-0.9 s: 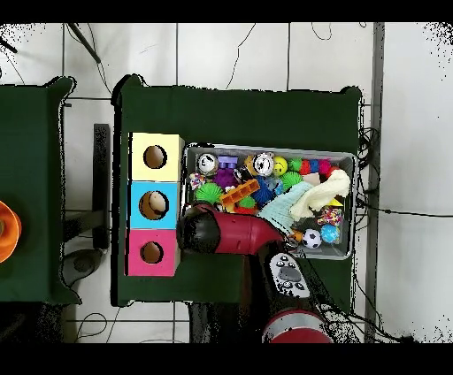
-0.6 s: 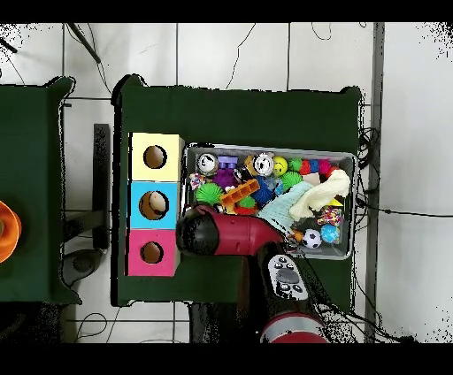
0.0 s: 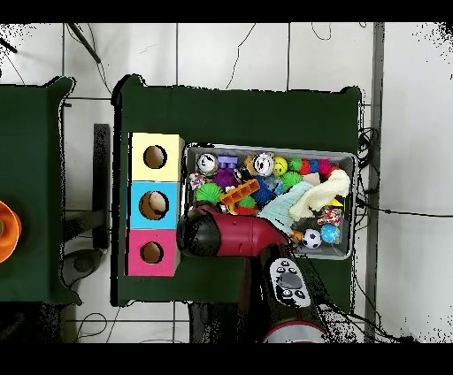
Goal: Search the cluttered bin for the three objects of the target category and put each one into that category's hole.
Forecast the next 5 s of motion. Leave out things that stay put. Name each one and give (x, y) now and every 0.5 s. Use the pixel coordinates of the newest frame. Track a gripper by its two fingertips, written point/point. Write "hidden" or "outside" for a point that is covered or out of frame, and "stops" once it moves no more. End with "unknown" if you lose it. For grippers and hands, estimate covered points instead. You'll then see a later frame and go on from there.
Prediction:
gripper: (204, 206)/(217, 204) (205, 206)/(219, 204) (215, 211)/(229, 209) (231, 220)/(245, 218) (227, 227)/(241, 225) (225, 227)/(239, 225) (225, 227)/(238, 224) (224, 224)/(237, 222) (220, 226)/(234, 224) (212, 226)/(225, 225) (212, 227)/(224, 226)

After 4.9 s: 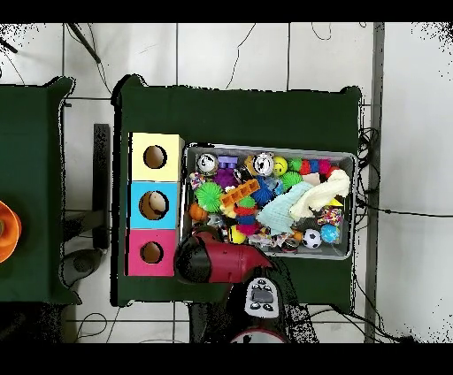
gripper: (212, 228)/(224, 227) (213, 228)/(223, 227) (213, 228)/(223, 227) (215, 228)/(223, 227) (215, 228)/(224, 227) (214, 228)/(226, 227) (219, 227)/(219, 227) (217, 228)/(221, 227) (213, 227)/(227, 226) (213, 222)/(226, 220) (213, 218)/(226, 216)

